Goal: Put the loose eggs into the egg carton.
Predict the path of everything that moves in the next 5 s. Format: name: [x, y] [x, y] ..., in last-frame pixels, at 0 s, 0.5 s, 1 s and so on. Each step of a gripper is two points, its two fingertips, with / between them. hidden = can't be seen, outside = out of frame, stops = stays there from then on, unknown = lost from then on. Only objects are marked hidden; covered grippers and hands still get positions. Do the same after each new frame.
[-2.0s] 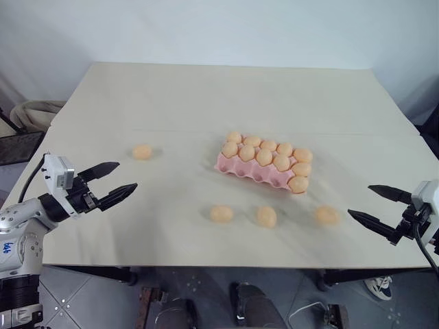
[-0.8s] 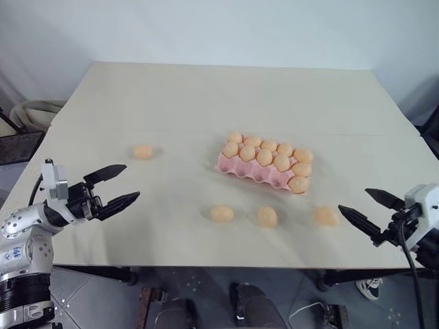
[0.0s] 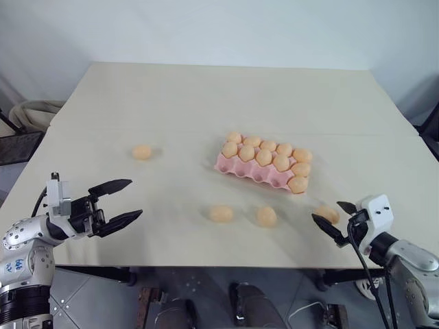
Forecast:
light brown egg: [327, 216] [327, 212] [307, 164] [280, 176] [282, 177] [280, 177] [280, 177] [280, 177] hidden [280, 177] [281, 177]
light brown egg: [267, 217] [267, 217] [267, 217] [267, 217] [267, 217] [267, 217] [267, 217] [270, 196] [258, 168] [260, 171] [262, 173]
left gripper: [132, 181]/[143, 210] [136, 178]/[146, 207] [136, 174]/[147, 204] [137, 175]/[149, 204] [138, 173]/[150, 204] [141, 172]/[152, 202] [141, 173]/[152, 202] [141, 174]/[152, 203] [148, 185]/[156, 219] stops
right gripper: [337, 202]/[311, 214] [331, 204]/[313, 210] [309, 156]/[292, 165] [285, 169]/[270, 176] [283, 162]/[262, 182] [283, 205]/[268, 228] [264, 205]/[249, 228] [272, 186]/[258, 199] [263, 159]/[246, 169] [264, 156]/[244, 170] [265, 157]/[245, 176]

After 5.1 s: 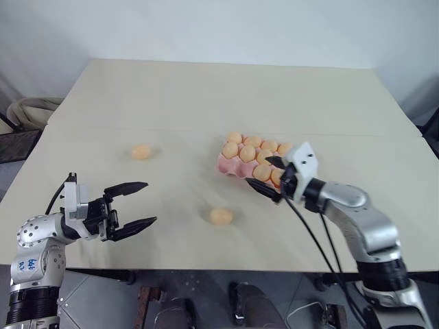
light brown egg: [221, 215] [221, 215] [221, 215] [221, 215] [220, 216] [219, 214] [224, 202] [240, 162] [241, 164] stops
left gripper: [148, 184]/[157, 217] [141, 181]/[151, 213] [135, 178]/[146, 209] [133, 176]/[144, 206] [133, 179]/[144, 210] [133, 181]/[145, 212] [133, 180]/[145, 211] [135, 178]/[148, 208] [132, 176]/[146, 206] [114, 175]/[133, 199] [96, 173]/[120, 192]
right gripper: [265, 158]/[246, 178] [299, 186]/[287, 216] [313, 206]/[305, 240] [299, 200]/[290, 234] [244, 192]/[235, 222] [224, 201]/[218, 224] [223, 193]/[217, 208] [244, 153]/[233, 166] [251, 155]/[240, 171] [289, 170]/[275, 191] [326, 186]/[310, 210]

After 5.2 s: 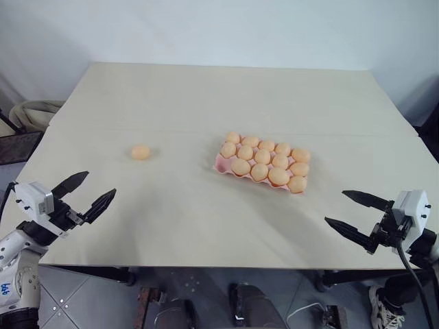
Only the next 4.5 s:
light brown egg: [279, 177] [283, 178] [285, 178] [285, 178] [290, 179] [290, 179] [289, 179] stops
light brown egg: [260, 173] [264, 173] [265, 173] [265, 173] [270, 174] [271, 174] [270, 173] stops
light brown egg: [240, 167] [245, 168] [246, 168] stops
light brown egg: [141, 152] [144, 151] [146, 150] [147, 150] [160, 146] [190, 148] [224, 153] [232, 155] [231, 158] [231, 161]
left gripper: [89, 172]/[115, 189] [100, 155]/[128, 165] [126, 145]/[150, 155] [140, 146]/[161, 155] [156, 142]/[170, 148] [187, 143]/[199, 152] [222, 146]/[231, 160] [207, 143]/[217, 161] [166, 142]/[179, 161] [125, 141]/[142, 162]
right gripper: [342, 192]/[324, 218] [337, 182]/[319, 208] [331, 178]/[312, 205] [328, 178]/[309, 204] [329, 180]/[309, 206] [336, 187]/[313, 212] [343, 195]/[319, 219] [348, 191]/[325, 215] [353, 179]/[332, 205] [357, 168]/[340, 195]

